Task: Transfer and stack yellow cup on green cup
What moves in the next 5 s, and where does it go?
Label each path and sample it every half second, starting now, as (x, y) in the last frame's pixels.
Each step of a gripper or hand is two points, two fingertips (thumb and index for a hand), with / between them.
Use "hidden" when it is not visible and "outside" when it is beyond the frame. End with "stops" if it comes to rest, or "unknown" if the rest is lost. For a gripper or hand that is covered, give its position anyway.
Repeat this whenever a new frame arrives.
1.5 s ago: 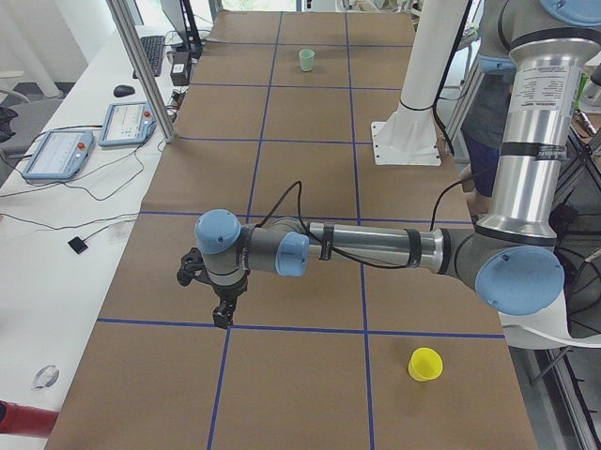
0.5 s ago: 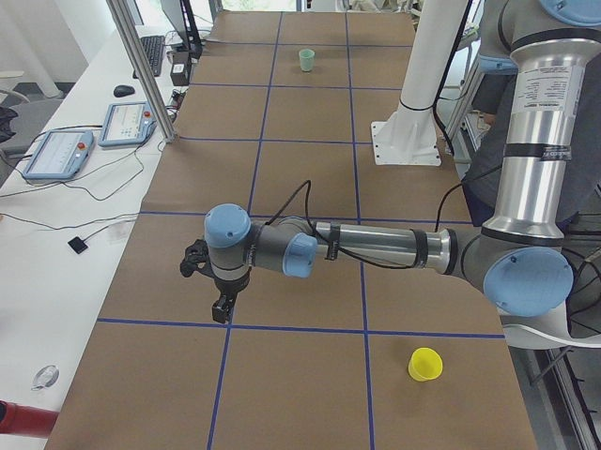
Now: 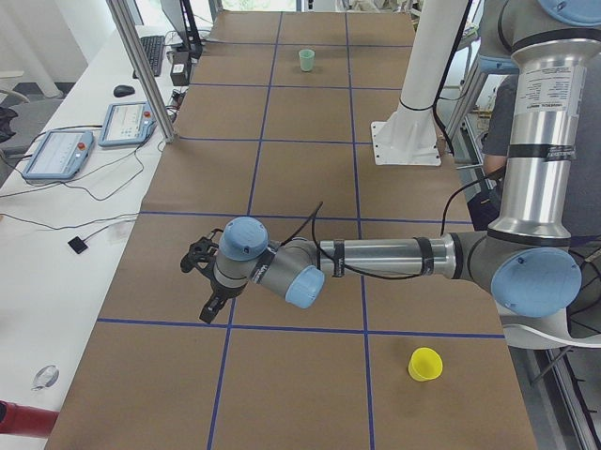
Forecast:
robot's left gripper: (210, 316)/(231, 288) (199, 304)/(214, 273) (180, 272)/(200, 246) (157, 278)/(177, 254) (157, 305)/(169, 280) (174, 342)/(172, 319) (229, 407)/(213, 383) (262, 425)/(235, 406) (299, 407)/(266, 403) (336, 368)/(304, 379) (362, 347)/(333, 366)

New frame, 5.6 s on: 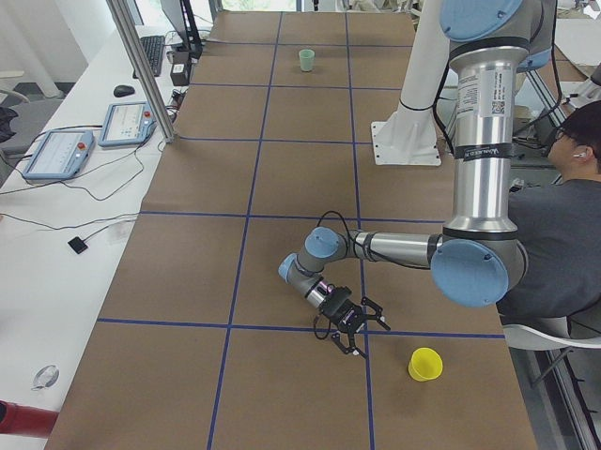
yellow cup: (425, 365) (425, 365) (425, 365) (425, 365) (425, 365) (427, 365) (432, 366) (436, 366) (439, 369) (437, 375) (398, 372)
robot's left gripper: (390, 332)/(369, 359) (402, 336)/(389, 365) (415, 341)/(404, 372) (421, 344)/(413, 376) (427, 352)/(421, 384) (432, 355)/(428, 388) (435, 358)/(432, 387) (439, 362)/(435, 387) (458, 361)/(451, 387) (453, 374)/(440, 399) (418, 378)/(396, 396)

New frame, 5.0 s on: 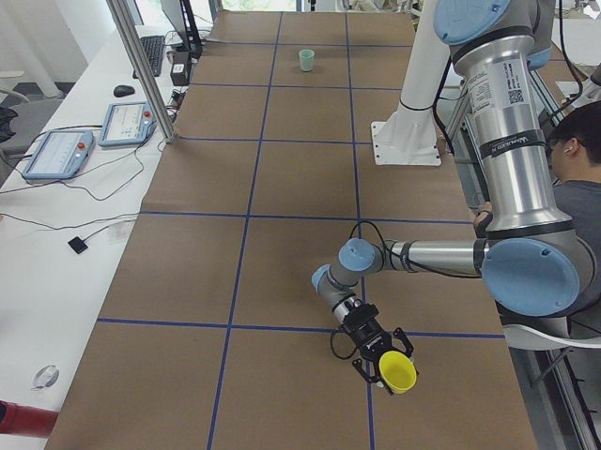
yellow cup: (397, 372) (341, 355) (285, 338) (240, 311) (218, 277) (213, 244) (207, 211) (219, 179) (247, 148) (276, 118) (304, 101)
hand, with wristwatch on the right: outside outside outside outside (592, 184)/(599, 182) outside outside outside outside (586, 182)/(598, 177) (559, 209)/(568, 204)
hand on the left: (479, 211)/(488, 204) outside outside outside outside outside outside outside outside (496, 225)/(485, 217) (494, 224)/(484, 216)
robot's left gripper: (417, 378)/(394, 395) (359, 367)/(333, 376) (294, 358)/(269, 355) (247, 331)/(227, 323) (215, 297)/(203, 284) (196, 260)/(193, 245) (195, 229)/(196, 212) (208, 193)/(217, 179) (234, 164)/(245, 154) (268, 128)/(283, 120) (299, 108)/(316, 104)

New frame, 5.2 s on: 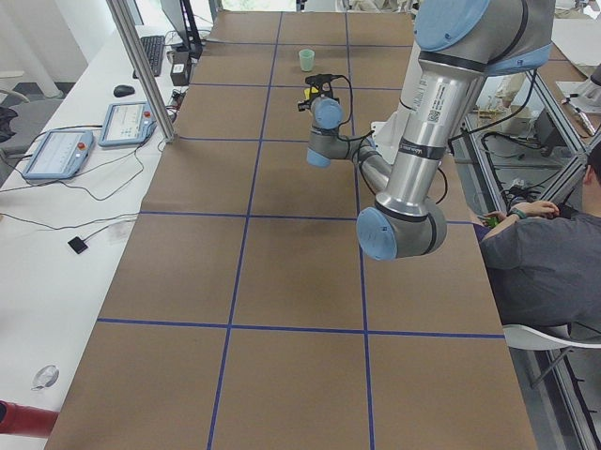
hand, with wristwatch on the right: (550, 217)/(559, 212) (557, 232)/(565, 229) (561, 242)/(568, 239) stops
robot's right gripper: (302, 13)/(298, 7) (296, 8)/(292, 4) (290, 13)/(285, 11) (288, 32)/(285, 33) (302, 59)/(301, 59) (315, 72)/(315, 70) (318, 84)/(318, 80) (321, 92)/(321, 86) stops

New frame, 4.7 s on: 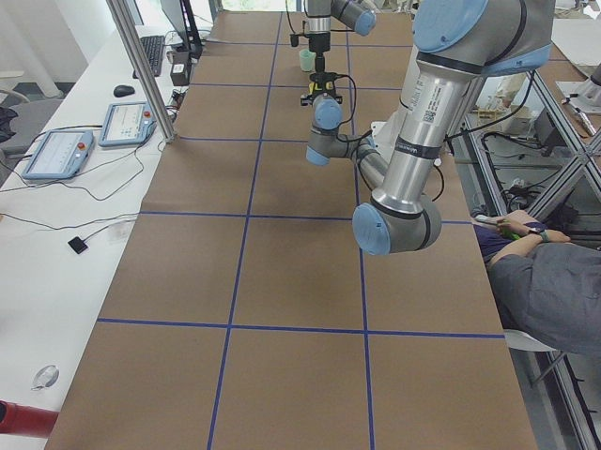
yellow cup: (318, 89) (319, 89) (319, 89) (319, 88) (319, 87) (319, 87) (307, 84) (289, 66) (285, 55) (290, 47) (294, 39)
hand, with wristwatch on the right: (562, 243)/(571, 239) (562, 243)/(571, 240) (569, 243)/(578, 239) (582, 244)/(589, 238) (594, 245)/(599, 236) (595, 250)/(599, 243) (595, 255)/(599, 248) stops
robot's left gripper: (311, 97)/(328, 96) (312, 96)/(329, 96) (313, 96)/(330, 96) (314, 95)/(330, 95) (312, 94)/(335, 92) (312, 96)/(335, 93) (309, 99)/(332, 96) (292, 122)/(314, 116) (267, 168)/(287, 159) (249, 215)/(269, 203) (232, 247)/(256, 233)
robot's right gripper: (321, 91)/(321, 86) (321, 92)/(321, 87) (321, 93)/(321, 91) (321, 92)/(321, 92) (322, 91)/(322, 90) (323, 89)/(323, 88) (308, 82)/(309, 81) (289, 64)/(289, 64) (286, 52)/(286, 51) (289, 39)/(289, 39) (294, 31)/(294, 31)

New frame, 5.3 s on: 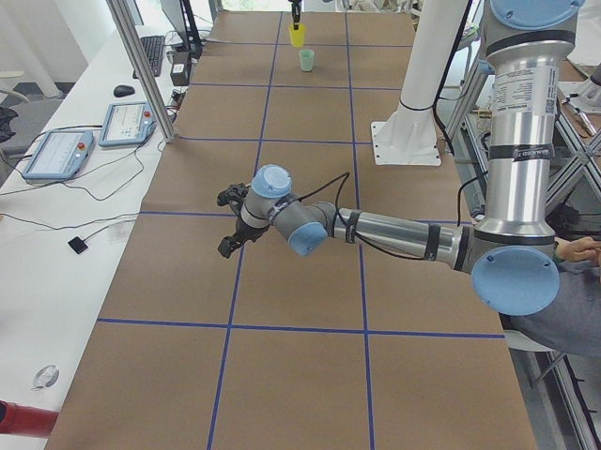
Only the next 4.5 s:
yellow cup: (297, 35) (300, 37) (303, 40) (305, 48) (306, 56) stops
robot's left gripper: (227, 255)/(252, 241) (226, 256)/(251, 242) (227, 255)/(252, 241) (226, 255)/(251, 240) (226, 254)/(251, 240) (226, 256)/(251, 240) (222, 275)/(246, 254) (237, 318)/(254, 289) (261, 345)/(272, 311) (264, 338)/(274, 304)
robot's right gripper: (297, 33)/(297, 33) (300, 37)/(300, 37) (303, 38)/(303, 38) (305, 41)/(305, 40) (306, 43)/(306, 42) (306, 43)/(303, 37) (297, 28)/(295, 20) (303, 12)/(300, 3) (308, 10)/(304, 2) (308, 11)/(305, 2)

